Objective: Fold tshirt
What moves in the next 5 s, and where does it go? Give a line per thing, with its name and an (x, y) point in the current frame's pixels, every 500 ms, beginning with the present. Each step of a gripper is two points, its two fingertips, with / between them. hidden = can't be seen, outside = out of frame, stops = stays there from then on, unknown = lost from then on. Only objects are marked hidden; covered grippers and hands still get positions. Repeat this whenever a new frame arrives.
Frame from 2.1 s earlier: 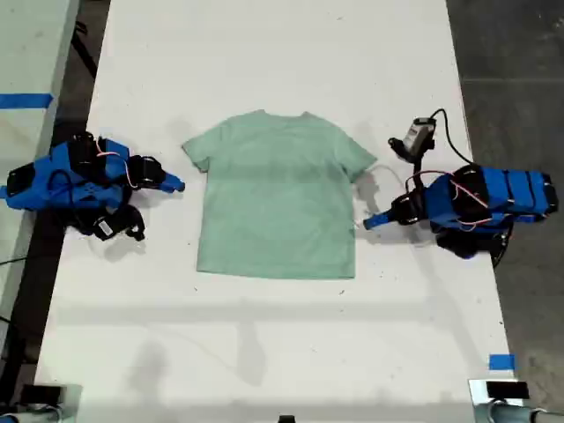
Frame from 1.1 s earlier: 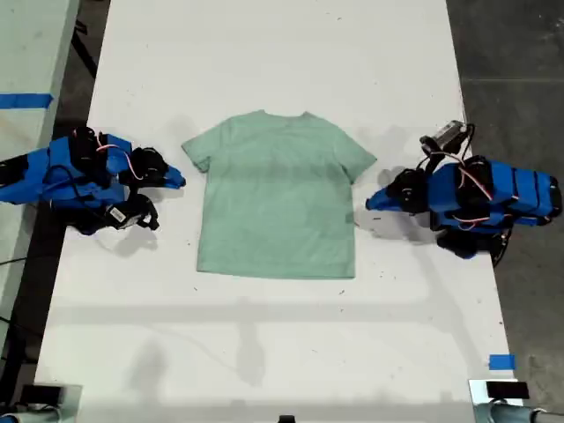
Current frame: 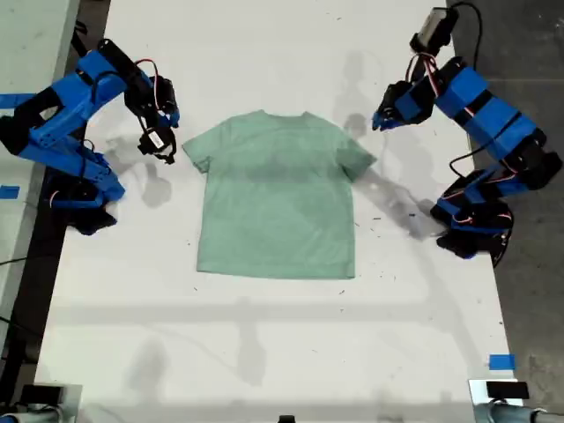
left gripper: (177, 124)/(174, 128) (178, 128)/(175, 131) (179, 130)/(175, 133) (182, 130)/(177, 134) (183, 132)/(179, 136) (183, 134)/(179, 137) (221, 129)/(189, 135) (240, 130)/(210, 136) (252, 133)/(234, 137) (264, 135)/(258, 138) (284, 152)/(249, 152)
right gripper: (374, 127)/(382, 130) (351, 148)/(384, 155) (371, 160)/(375, 160) (349, 139)/(353, 141) (287, 154)/(293, 157) (285, 139)/(314, 145) (309, 146)/(341, 153) (321, 150)/(351, 157) (327, 153)/(356, 160) (334, 156)/(360, 163) (337, 160)/(364, 167)

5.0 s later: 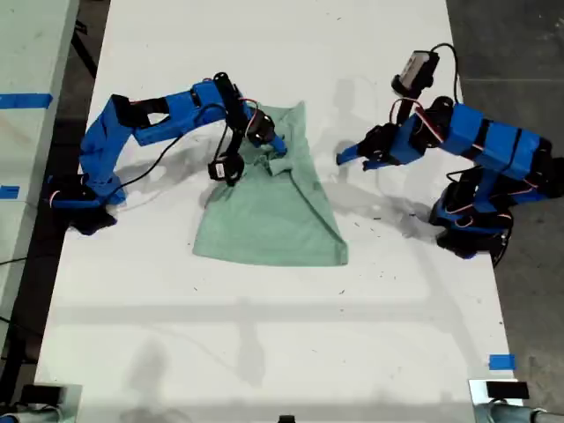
left gripper: (284, 152)/(249, 152) (229, 166)/(200, 160) (198, 199)/(167, 194) (193, 207)/(161, 201) (195, 208)/(164, 202) (195, 209)/(164, 203) (196, 209)/(165, 203) (197, 209)/(166, 204) (205, 213)/(174, 207) (217, 220)/(187, 213) (229, 229)/(200, 221)
right gripper: (337, 160)/(364, 167) (352, 174)/(379, 181) (357, 197)/(387, 204) (346, 217)/(378, 220) (332, 233)/(355, 234) (346, 236)/(352, 237) (327, 233)/(332, 234) (279, 239)/(298, 240) (269, 241)/(303, 241) (285, 236)/(329, 236) (293, 235)/(340, 234)

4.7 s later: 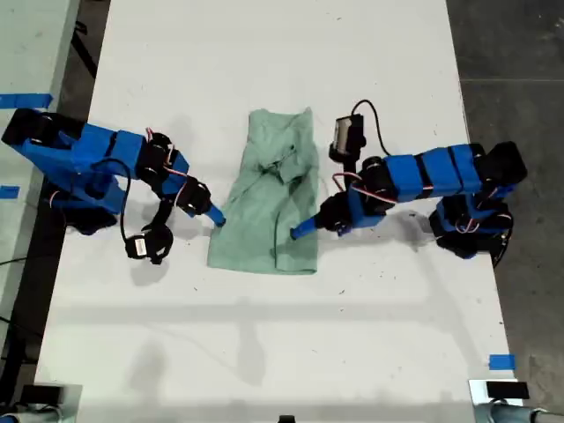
left gripper: (222, 223)/(192, 215) (234, 233)/(204, 225) (219, 225)/(205, 222) (221, 219)/(216, 219) (263, 231)/(242, 229) (278, 234)/(245, 229) (247, 217)/(214, 211) (232, 211)/(199, 204) (241, 219)/(209, 212) (249, 228)/(219, 219) (254, 235)/(227, 227)
right gripper: (292, 234)/(339, 234) (293, 235)/(341, 234) (296, 238)/(343, 236) (299, 239)/(346, 237) (303, 238)/(349, 238) (307, 236)/(353, 237) (312, 232)/(358, 235) (308, 232)/(354, 235) (293, 240)/(337, 240) (277, 248)/(320, 245) (263, 255)/(302, 250)

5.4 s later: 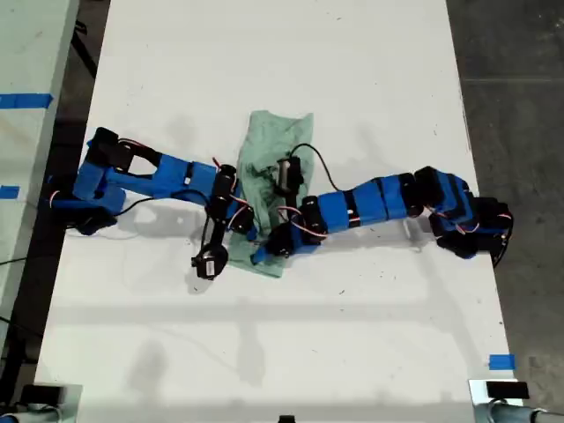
mint green t-shirt: (271, 191) (269, 214) (267, 236) (265, 239) (263, 212) (263, 190) (265, 181) stops
left gripper: (252, 238)/(232, 233) (252, 264)/(238, 260) (253, 289)/(243, 288) (253, 281)/(247, 281) (253, 220)/(248, 220) (251, 177)/(247, 177) (245, 164)/(237, 164) (233, 157)/(218, 155) (221, 149)/(198, 145) (190, 176)/(181, 177) (182, 185)/(179, 188)
right gripper: (252, 260)/(286, 256) (267, 281)/(290, 279) (281, 303)/(293, 302) (288, 290)/(293, 291) (282, 228)/(287, 229) (279, 186)/(283, 187) (285, 179)/(294, 179) (298, 177)/(321, 176) (312, 175)/(348, 173) (349, 200)/(368, 203) (367, 213)/(373, 217)

